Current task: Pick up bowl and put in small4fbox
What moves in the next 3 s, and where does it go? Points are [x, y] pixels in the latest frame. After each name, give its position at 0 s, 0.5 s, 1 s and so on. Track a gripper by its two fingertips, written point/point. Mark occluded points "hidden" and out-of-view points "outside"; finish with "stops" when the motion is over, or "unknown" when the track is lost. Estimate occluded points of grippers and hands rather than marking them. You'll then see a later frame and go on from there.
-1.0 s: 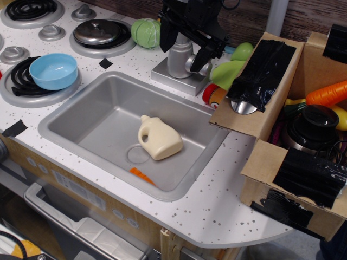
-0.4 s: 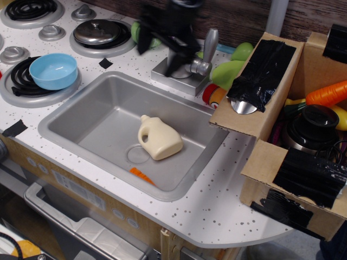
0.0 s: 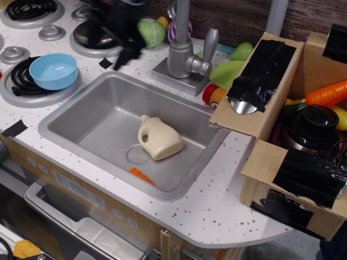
light blue bowl: [54, 71] [54, 71] [54, 71] [60, 74] [80, 62] [165, 47] [249, 31]
black robot gripper: [91, 47]/[116, 69] [64, 53]/[89, 72] [50, 72]/[76, 89] [66, 79]/[80, 90] [94, 70]/[101, 77] [186, 51]/[196, 57] [278, 31]/[290, 37]

